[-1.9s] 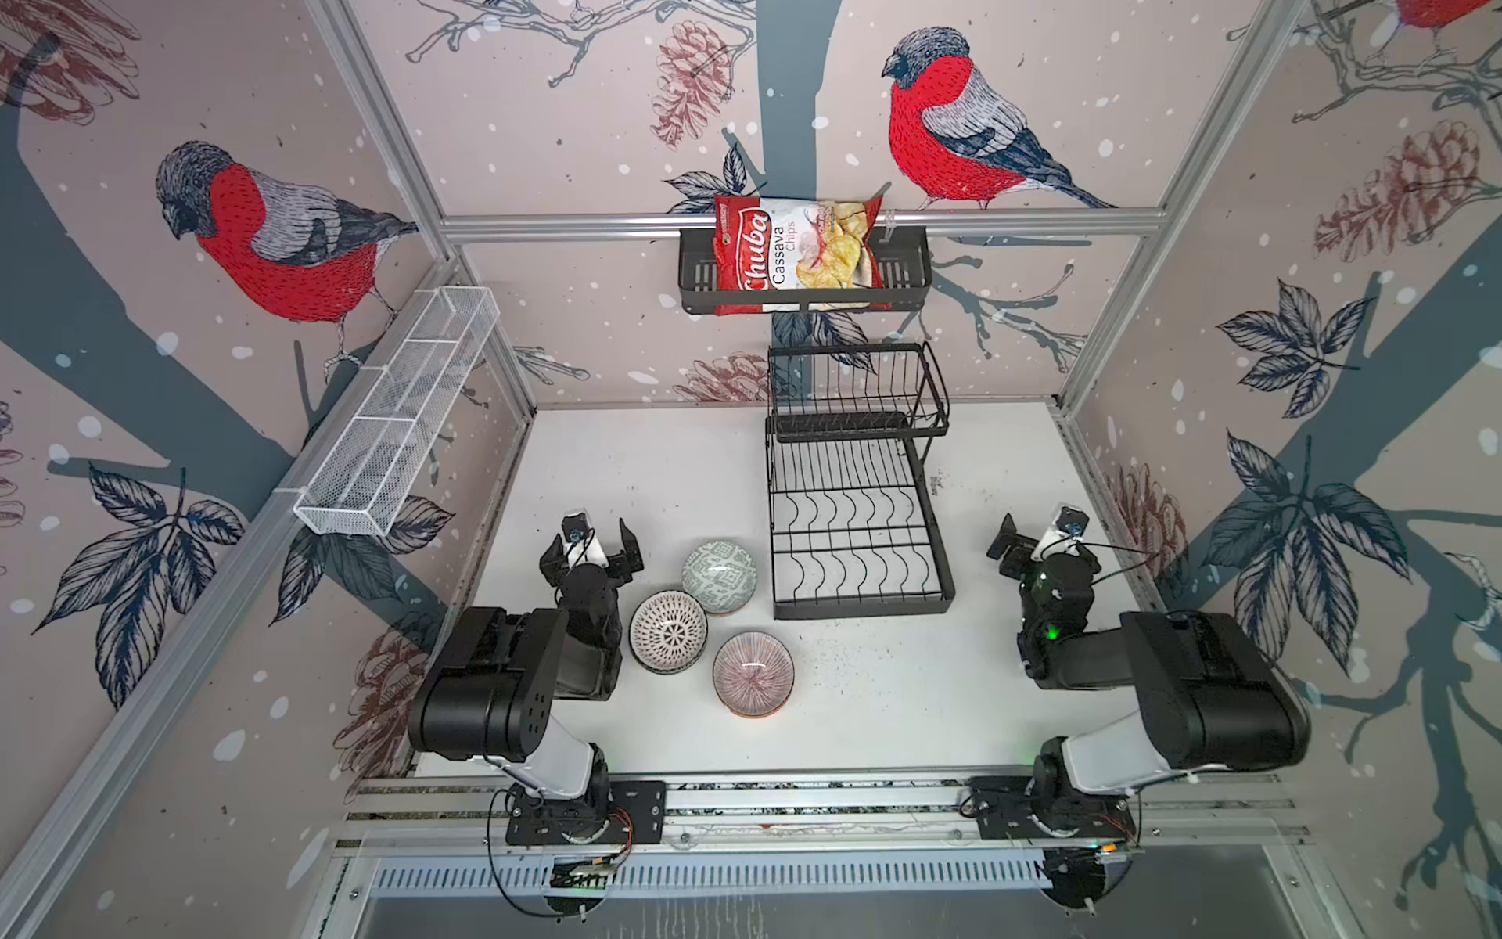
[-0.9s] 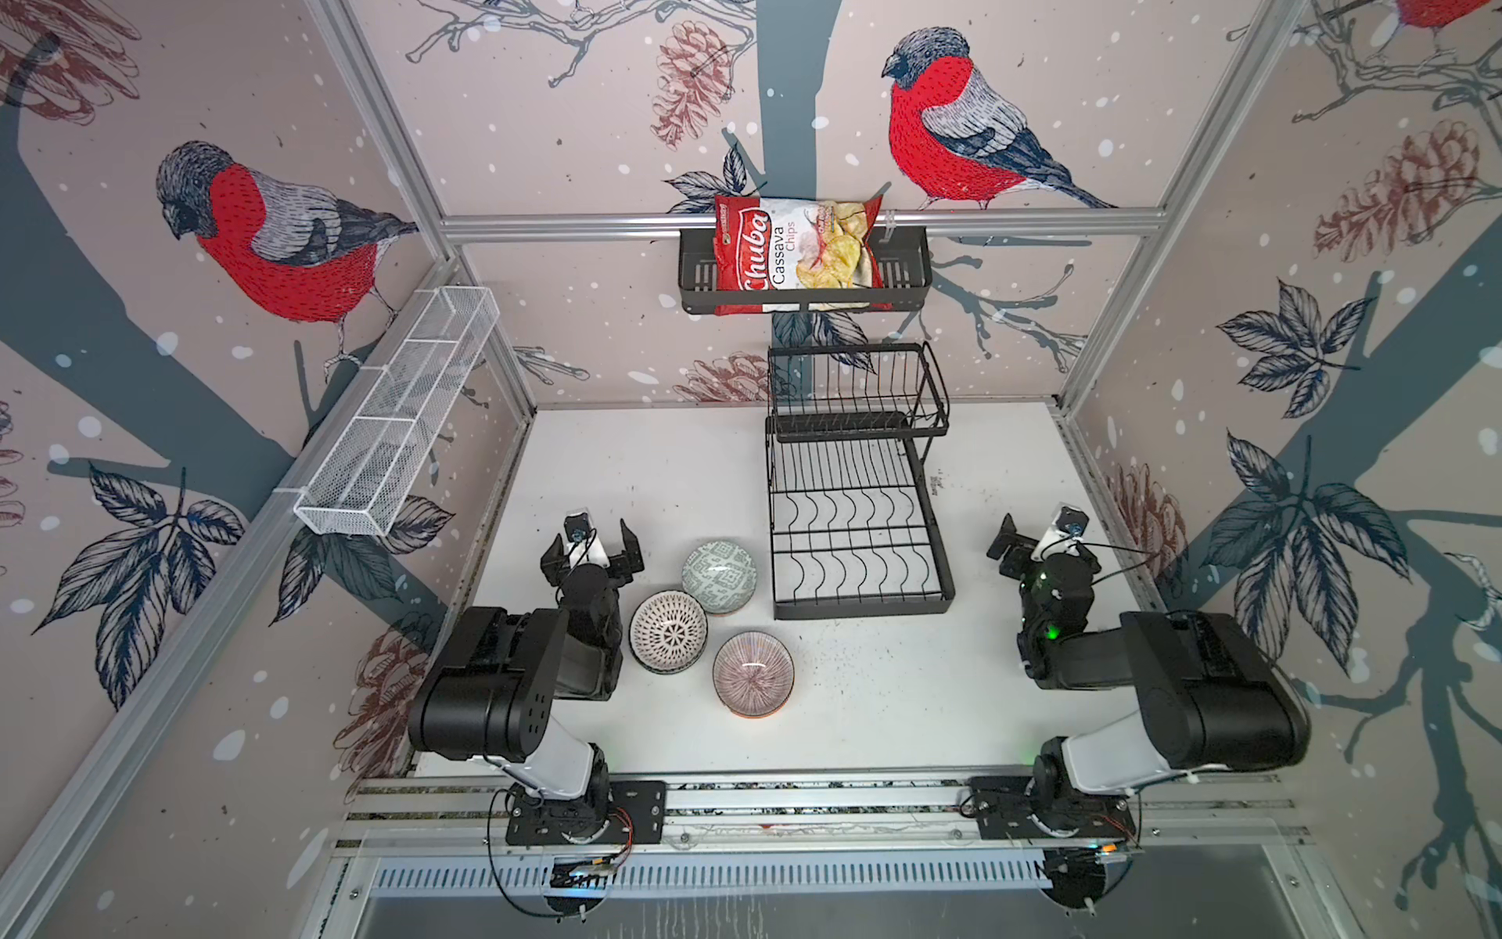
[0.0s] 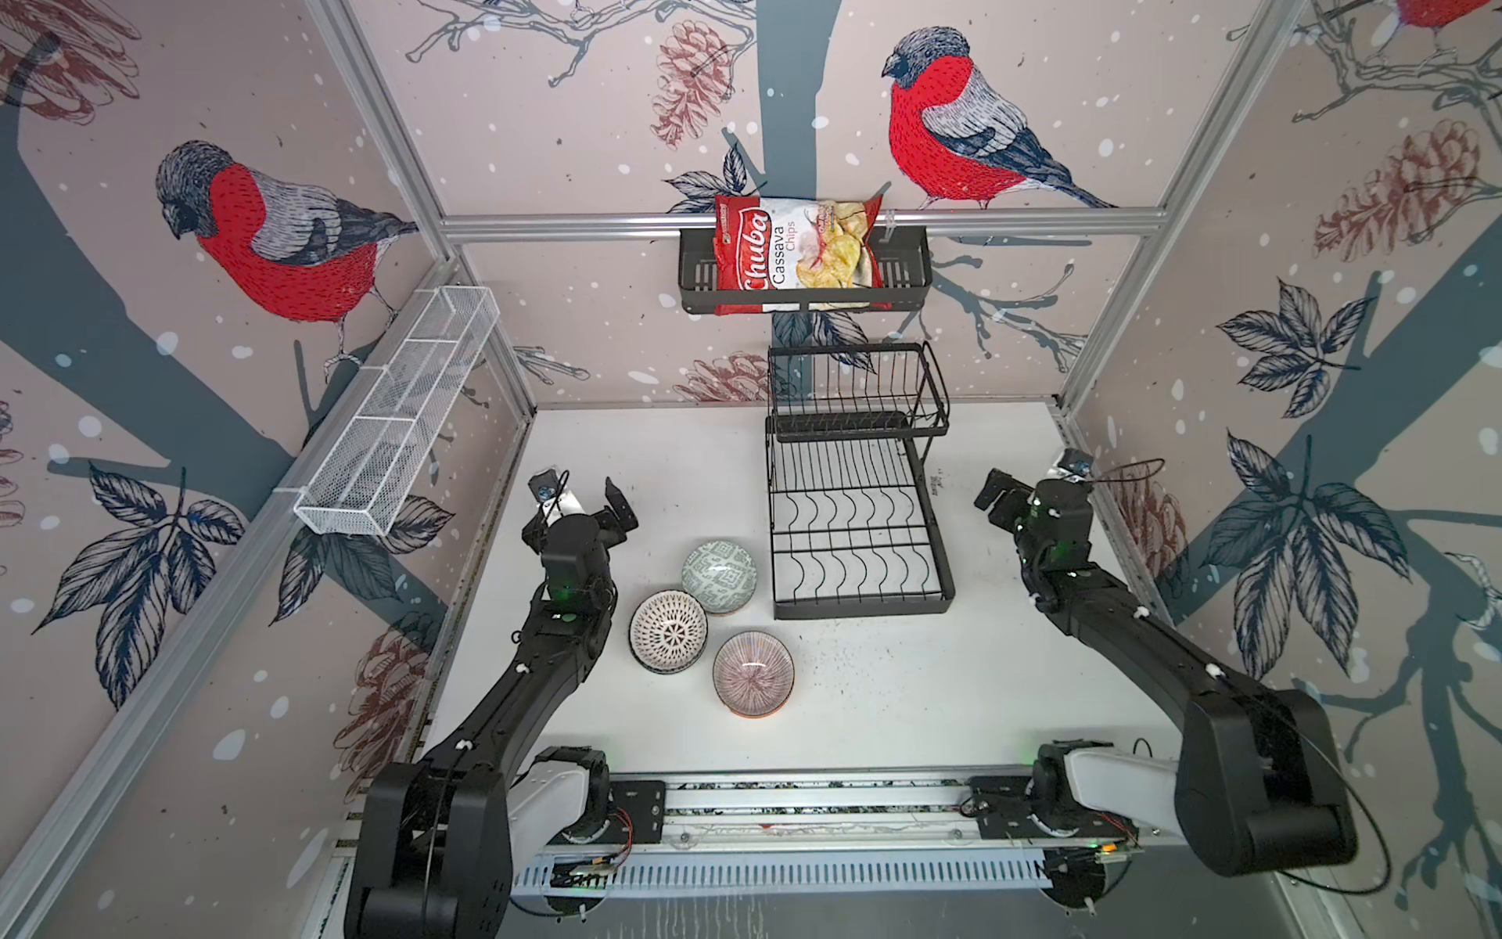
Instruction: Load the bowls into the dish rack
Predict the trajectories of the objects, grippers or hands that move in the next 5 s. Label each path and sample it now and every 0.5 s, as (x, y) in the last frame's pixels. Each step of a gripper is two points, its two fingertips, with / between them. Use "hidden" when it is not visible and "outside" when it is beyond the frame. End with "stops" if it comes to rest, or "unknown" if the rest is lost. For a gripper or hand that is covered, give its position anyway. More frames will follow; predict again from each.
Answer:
pink striped bowl: (753, 674) (753, 674) (753, 674) (753, 674) (753, 674) (753, 673) (751, 672) (750, 670) (747, 669) (742, 662) (751, 629)
robot's left gripper: (549, 506)/(607, 482) (607, 517)/(659, 495) (646, 529)/(696, 511) (672, 543)/(721, 525) (672, 552)/(719, 532) (672, 553)/(719, 533) (674, 557)/(721, 538) (675, 558)/(722, 539) (675, 559)/(722, 539) (676, 557)/(723, 538) (674, 545)/(722, 526)
robot's right gripper: (992, 473)/(1047, 499) (915, 492)/(968, 500) (849, 540)/(890, 532) (796, 593)/(824, 578) (774, 635)/(796, 619) (772, 644)/(787, 631) (770, 648)/(778, 641) (771, 640)/(774, 638) (770, 643)/(775, 639) (768, 641)/(770, 639) (772, 608)/(774, 606)

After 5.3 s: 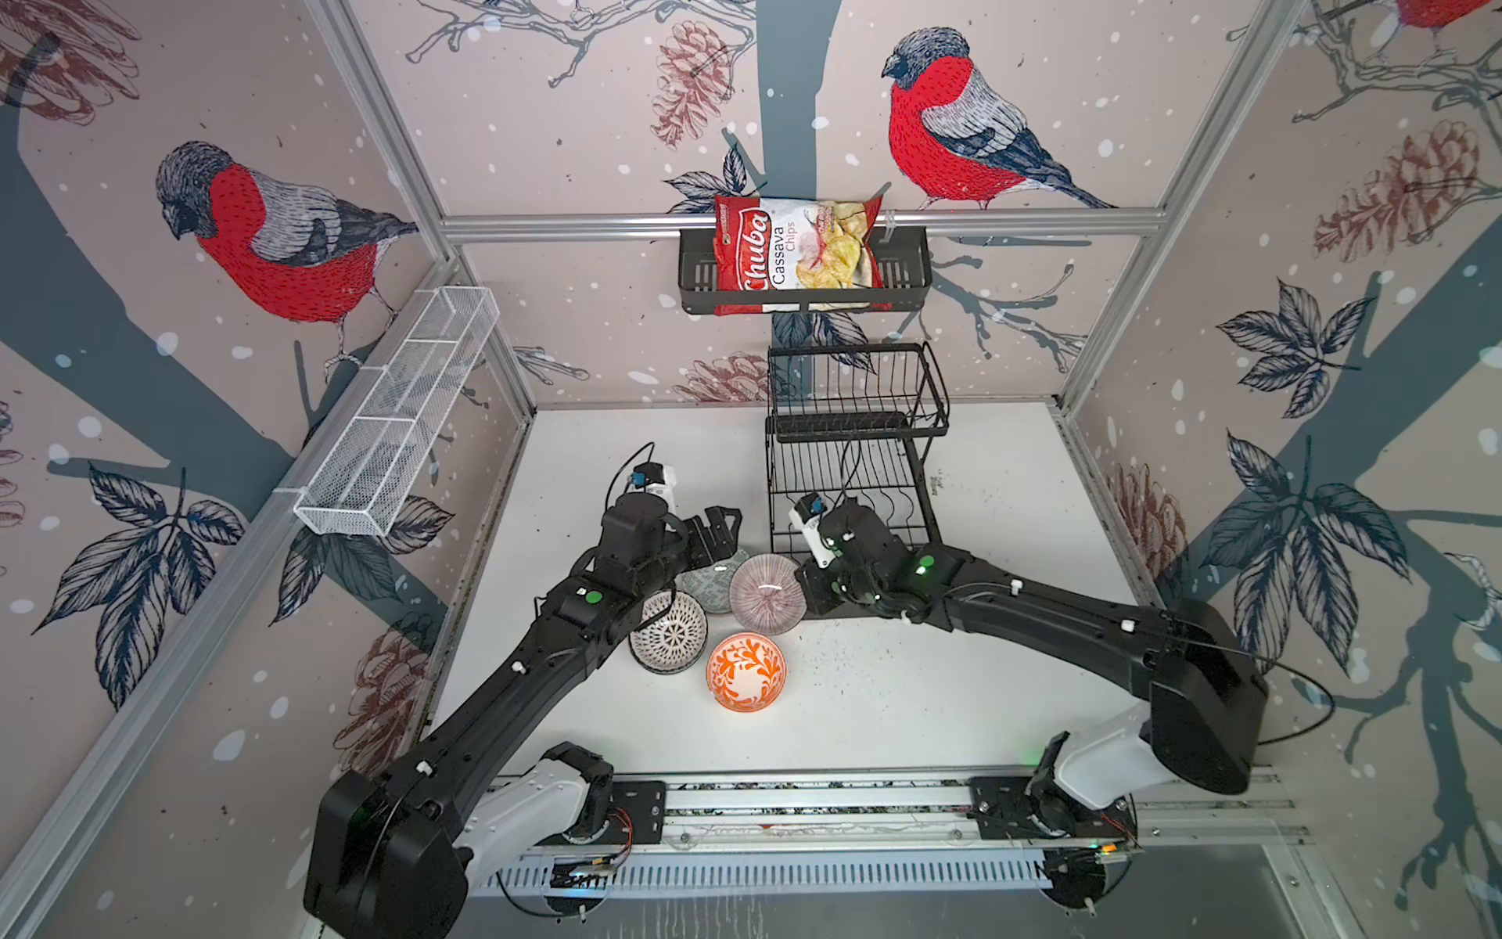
pink striped bowl: (767, 594) (805, 542) (811, 532) (817, 531) (821, 533) (814, 534) stops
robot's left gripper: (692, 528)/(740, 514) (743, 520)/(786, 515) (763, 521)/(793, 521) (781, 526)/(788, 526) (792, 529)/(797, 529) (787, 532)/(791, 532) (785, 533)/(788, 533) (793, 514)/(796, 515) (803, 512)/(805, 512) stops
robot's right gripper: (796, 576)/(799, 574) (832, 531)/(835, 530) (837, 520)/(839, 520) (841, 518)/(844, 517) (848, 519)/(852, 518) (849, 499)/(871, 494) (840, 507)/(874, 496) (836, 516)/(866, 499) (833, 518)/(856, 501) (819, 528)/(838, 512) (817, 531)/(832, 515)

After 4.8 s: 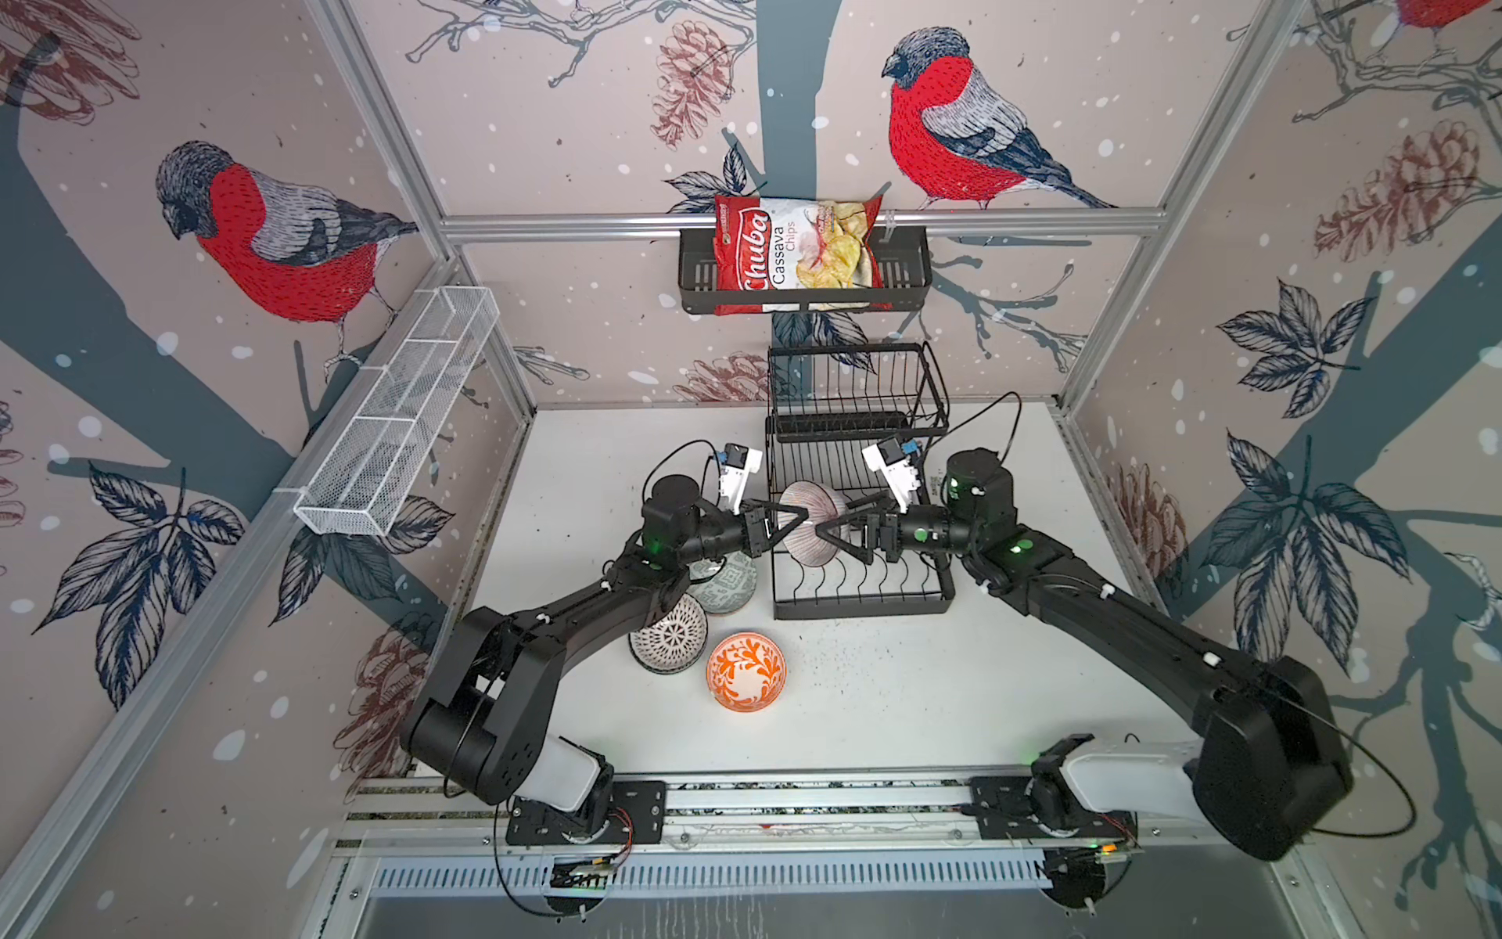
pink striped bowl: (810, 523) (807, 523) (812, 518) (817, 512) hidden hidden hidden (873, 498) (871, 482) (869, 464) (866, 446)
robot's left gripper: (805, 513)/(807, 513) (804, 512)/(806, 512) (804, 510)/(811, 513) (799, 508)/(815, 514) (763, 505)/(792, 510) (748, 511)/(779, 516) (743, 513)/(774, 518) (738, 516)/(770, 520) stops
robot's right gripper: (818, 529)/(834, 513) (819, 528)/(833, 516) (818, 529)/(833, 517) (822, 522)/(839, 512) (830, 517)/(858, 508) (835, 516)/(870, 501) (841, 511)/(876, 490) (851, 506)/(880, 481) (848, 495)/(873, 469) (854, 479)/(877, 454) (857, 463)/(878, 439)

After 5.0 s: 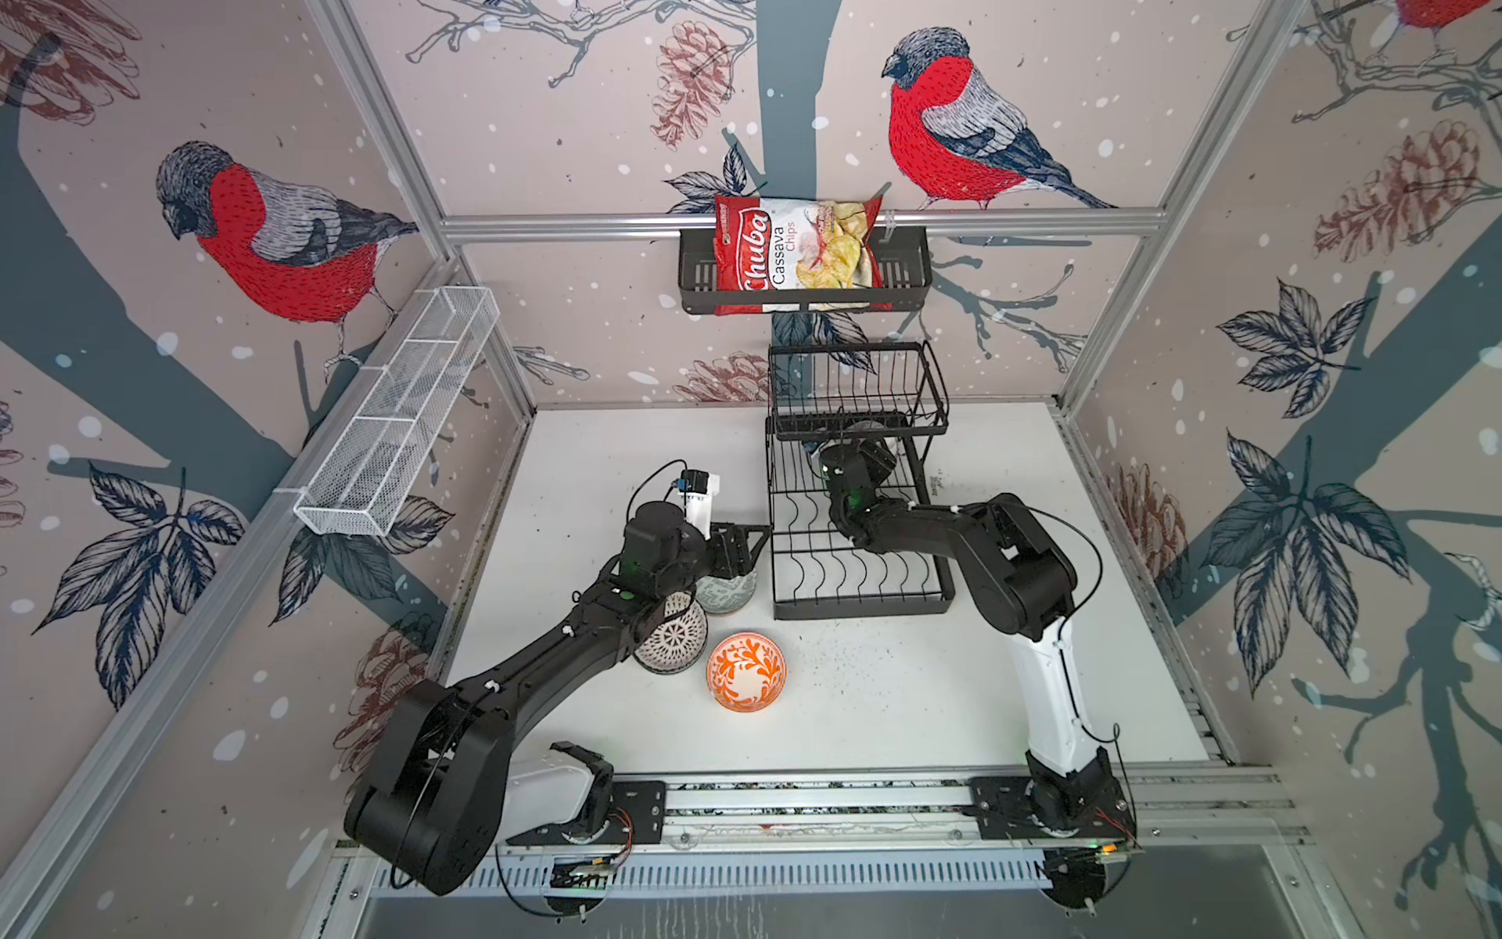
pink striped bowl: (866, 446) (868, 448) (873, 455) (873, 455) (873, 455) (873, 455) (875, 459) (885, 471) (880, 474) (885, 465) (889, 462)
robot's right gripper: (857, 463)/(878, 439) (855, 463)/(877, 440) (853, 466)/(880, 437) (842, 463)/(874, 434) (832, 463)/(866, 435) (830, 469)/(868, 441) (828, 480)/(871, 456) (830, 505)/(876, 481) (823, 511)/(873, 489) stops

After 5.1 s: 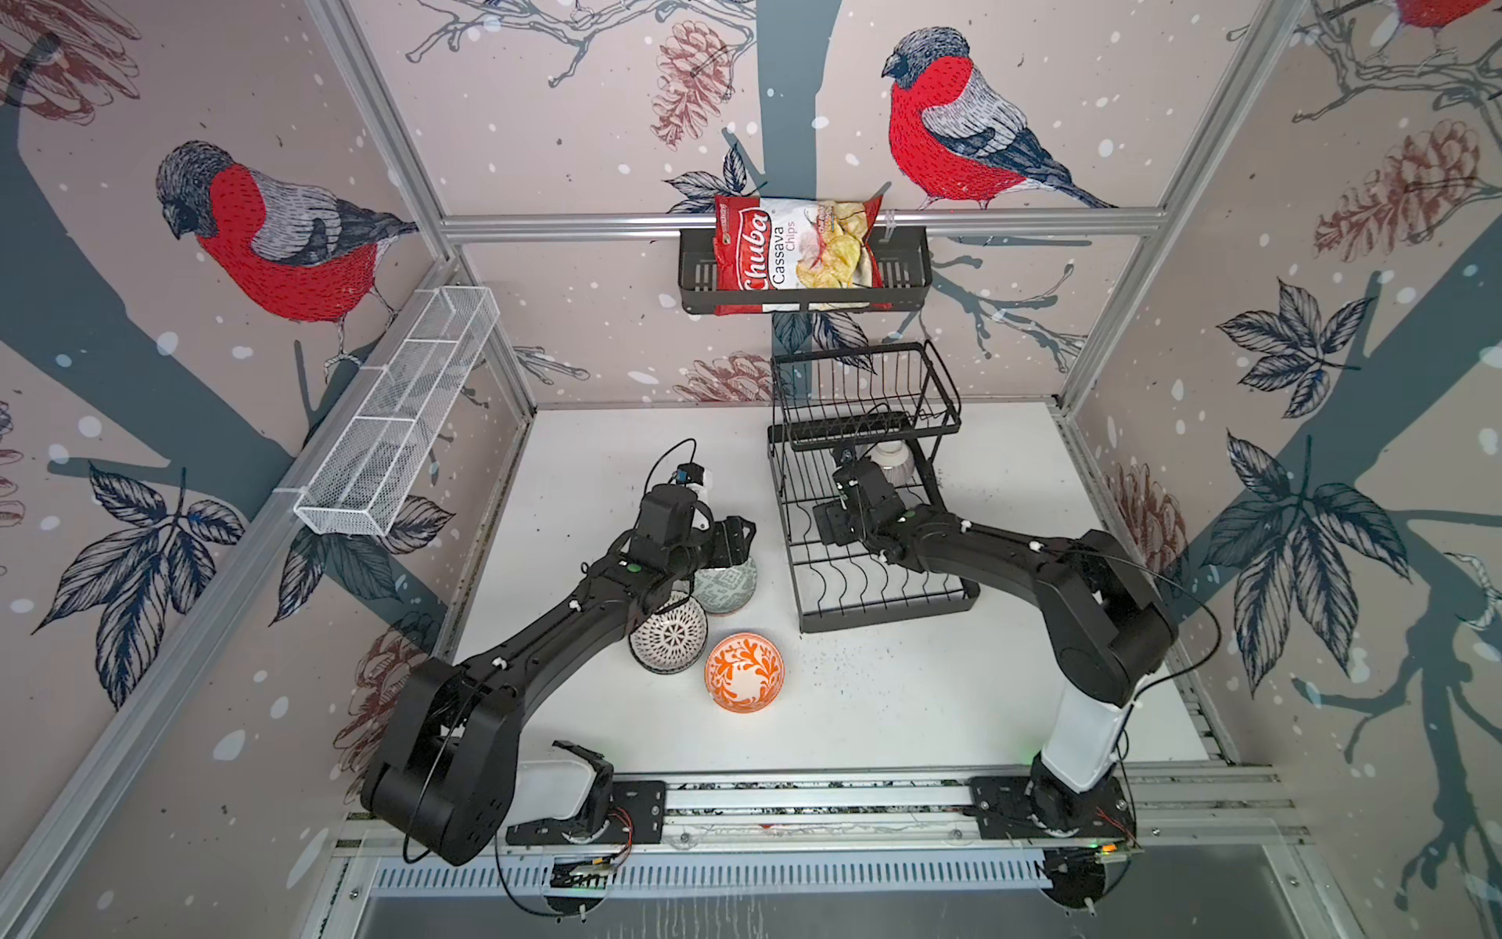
robot's left gripper: (718, 530)/(754, 528) (718, 531)/(754, 528) (719, 532)/(754, 529) (725, 521)/(760, 519) (748, 506)/(783, 506) (760, 488)/(795, 489) (745, 464)/(780, 463) (737, 465)/(772, 465) (729, 482)/(764, 483) (708, 512)/(744, 507) (699, 526)/(735, 518)
robot's right gripper: (822, 513)/(871, 498) (825, 534)/(874, 516) (825, 535)/(874, 520) (833, 541)/(882, 526) (844, 549)/(895, 534) (860, 544)/(913, 531) (860, 548)/(913, 535) (850, 559)/(902, 544) (829, 564)/(878, 546) (794, 619)/(838, 598) (771, 647)/(808, 629)

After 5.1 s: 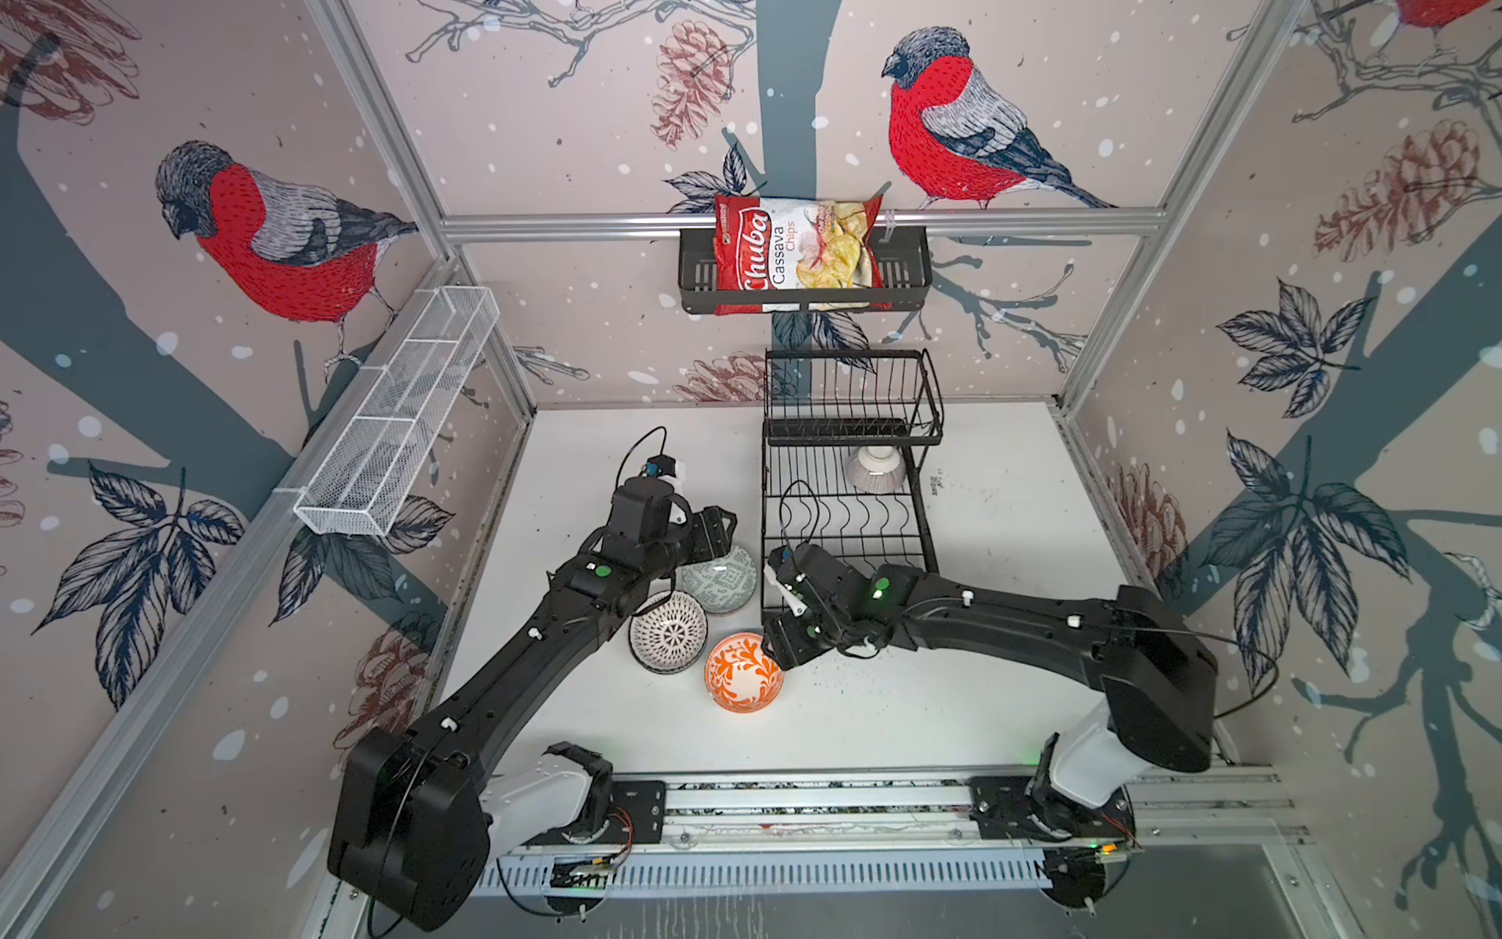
orange patterned bowl: (744, 671) (744, 671) (745, 671) (749, 657) (778, 604) (818, 547) (832, 523) (829, 519) (827, 521) (818, 524) (812, 526)
robot's left gripper: (698, 526)/(735, 519) (697, 531)/(733, 524) (693, 537)/(729, 529) (692, 538)/(729, 530) (700, 518)/(738, 509) (752, 512)/(787, 507) (783, 520)/(812, 517) (796, 515)/(810, 513) (803, 519)/(807, 519) (793, 528)/(798, 528) (773, 527)/(777, 527)
robot's right gripper: (764, 650)/(800, 632) (762, 663)/(787, 650) (765, 662)/(774, 657) (774, 650)/(778, 648) (795, 590)/(799, 588) (851, 535)/(856, 534) (860, 512)/(865, 511) (856, 511)/(861, 510) (852, 514)/(859, 512) (831, 507)/(859, 502) (835, 506)/(876, 496)

